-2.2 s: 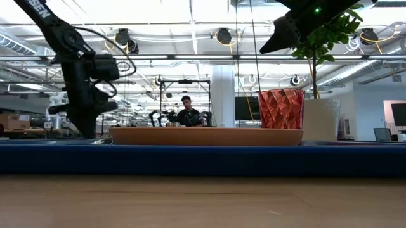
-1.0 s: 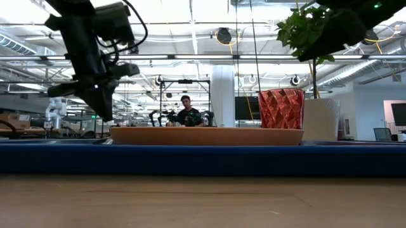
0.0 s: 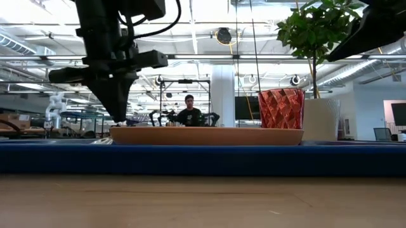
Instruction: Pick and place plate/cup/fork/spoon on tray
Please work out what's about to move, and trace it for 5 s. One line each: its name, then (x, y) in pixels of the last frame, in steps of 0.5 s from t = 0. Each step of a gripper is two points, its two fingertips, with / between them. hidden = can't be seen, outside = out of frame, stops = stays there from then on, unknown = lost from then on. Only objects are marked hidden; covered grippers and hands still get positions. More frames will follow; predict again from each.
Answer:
robot's left gripper: (120, 119)/(121, 119) (107, 131)/(108, 131) (110, 137)/(111, 137) (107, 153)/(109, 152) (107, 154)/(109, 154) (108, 154)/(111, 154) (121, 138)/(123, 138) (118, 138)/(121, 138) (119, 137)/(122, 137) (113, 145)/(116, 145) (115, 146)/(118, 146)
robot's right gripper: (332, 56)/(328, 58) (336, 53)/(332, 56) (333, 47)/(328, 49) stops

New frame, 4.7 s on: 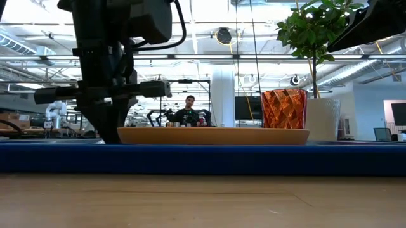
orange plate: (213, 137) (213, 137) (214, 137) (215, 137) (219, 137) (222, 137) stops
robot's left gripper: (113, 146)/(116, 146) (114, 153)/(117, 153) (116, 152)/(118, 152) (115, 152)/(122, 152) (111, 152)/(126, 151) (115, 146)/(129, 146) (115, 132)/(130, 130) (131, 104)/(143, 101) (170, 77)/(179, 74) (183, 35)/(187, 34) (153, 24)/(152, 20)
robot's right gripper: (334, 45)/(328, 47) (334, 45)/(328, 47) (334, 45)/(328, 47) (334, 45)/(328, 47) (334, 45)/(329, 48) (334, 45)/(329, 48) (336, 55)/(330, 57) (335, 54)/(330, 56) (324, 50)/(320, 51) (318, 18)/(315, 22) outside/(327, 5)

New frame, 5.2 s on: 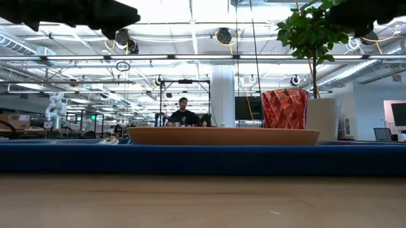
robot's left gripper: (141, 18)/(138, 13) (140, 23)/(137, 17) (139, 24)/(136, 16) outside (147, 4)/outside stops
robot's right gripper: (334, 9)/(330, 16) (356, 22)/(342, 33) outside/(374, 20) outside outside outside outside outside outside outside outside

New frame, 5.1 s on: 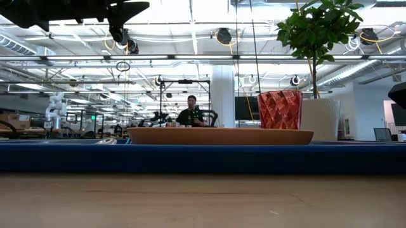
robot's left gripper: (149, 4)/outside (149, 4)/outside (149, 4)/outside (149, 4)/outside (149, 6)/outside (148, 4)/outside (149, 5)/outside (149, 17)/(148, 10) (120, 9)/(116, 2) (108, 21)/(104, 15) (96, 29)/(91, 22)
robot's right gripper: outside outside outside outside outside outside (309, 27)/(303, 35) (272, 13)/(267, 23) (282, 23)/(278, 30) (307, 51)/(303, 57) (325, 60)/(321, 67)

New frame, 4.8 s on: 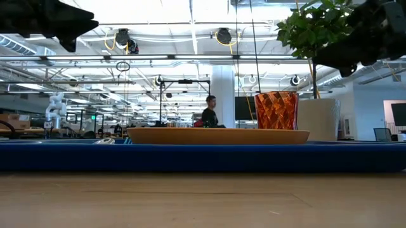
robot's left gripper: (99, 24)/(95, 18) (103, 37)/(99, 30) (104, 53)/(101, 46) (103, 52)/(99, 45) (102, 55)/(99, 48) (102, 59)/(99, 52) (104, 59)/(100, 53) (99, 60)/(99, 60) stops
robot's right gripper: (318, 51)/(314, 58) (324, 75)/(321, 81) (325, 74)/(321, 80) (323, 70)/(319, 75) (324, 57)/(317, 62) (323, 65)/(316, 70) (319, 73)/(314, 77) (318, 79)/(313, 83) (317, 80)/(313, 84) (314, 82)/(314, 82) (314, 82)/(314, 82)

